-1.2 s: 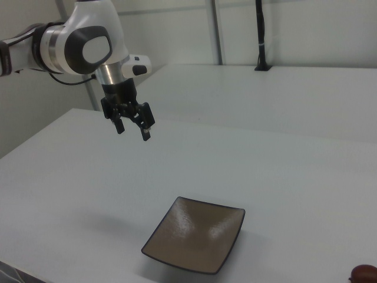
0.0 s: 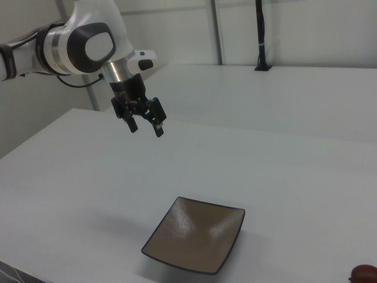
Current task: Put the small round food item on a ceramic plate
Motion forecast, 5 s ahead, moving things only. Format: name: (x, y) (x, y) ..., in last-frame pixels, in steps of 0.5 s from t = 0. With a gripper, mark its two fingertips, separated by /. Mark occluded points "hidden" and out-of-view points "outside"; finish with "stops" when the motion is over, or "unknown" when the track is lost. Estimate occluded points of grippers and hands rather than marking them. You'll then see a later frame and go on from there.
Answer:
small reddish-brown food item: (365, 275) (365, 275) (365, 275) (365, 275) (365, 275) (365, 275) (367, 274) (367, 272) (338, 251) (310, 231) (264, 209)
gripper: (160, 135)/(136, 132) (202, 137)/(176, 136) (259, 155)/(225, 168) (312, 186)/(284, 213) (347, 220)/(332, 252) (367, 250)/(356, 282) outside outside outside (338, 238)/(334, 241) (266, 213)/(261, 214)

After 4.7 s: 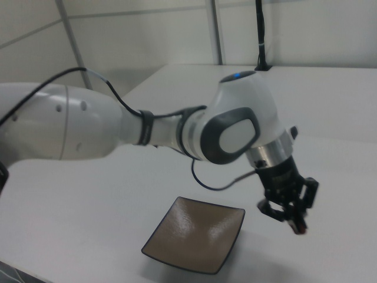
small reddish-brown food item: (299, 223) (243, 200) (211, 195) (185, 219) (184, 232) (197, 232) stops
gripper: (306, 228)/(302, 230) (245, 205)/(241, 206) (210, 199)/(206, 200) (212, 199)/(192, 200) (208, 186)/(174, 184) (167, 152)/(141, 146) (141, 136)/(117, 130) (145, 139)/(122, 132) (146, 139)/(123, 131) (147, 140)/(123, 131) (149, 140)/(126, 132)

